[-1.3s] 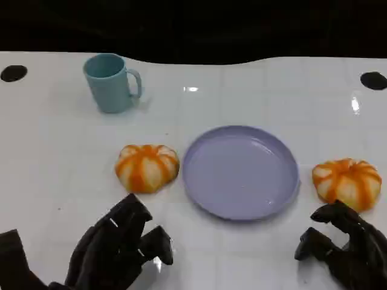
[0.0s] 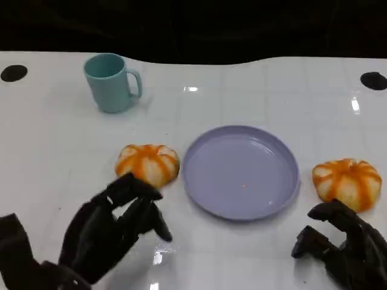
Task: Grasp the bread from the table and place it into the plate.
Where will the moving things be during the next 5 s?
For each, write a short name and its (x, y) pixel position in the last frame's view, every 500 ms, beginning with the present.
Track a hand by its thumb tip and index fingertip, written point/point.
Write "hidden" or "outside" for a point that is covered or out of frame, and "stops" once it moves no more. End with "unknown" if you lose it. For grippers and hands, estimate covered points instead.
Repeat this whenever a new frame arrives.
orange striped bread roll: (147, 169) (147, 169) (147, 169) (147, 169) (146, 168) (144, 167) (143, 167) (176, 141) (209, 115) (231, 112) (236, 144)
left robot hand: (169, 239)/(161, 197) (158, 212)/(166, 157) (150, 197)/(169, 131) (146, 199)/(169, 126) (146, 195)/(163, 134) (145, 191)/(157, 142) (144, 187)/(151, 150) (176, 164)/(183, 125) (209, 141)/(214, 100) (229, 138)/(236, 99) (230, 165)/(244, 134)

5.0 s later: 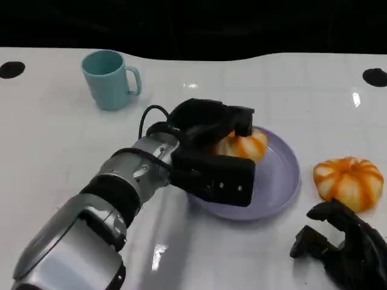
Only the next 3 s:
orange striped bread roll: (236, 144) (246, 167) (255, 184) stops
left robot hand: (230, 165)/(244, 134) (230, 166)/(248, 130) (231, 163)/(250, 121) (213, 153)/(242, 93) (185, 198)/(178, 149) (170, 249)/(151, 200) (164, 263)/(145, 215)

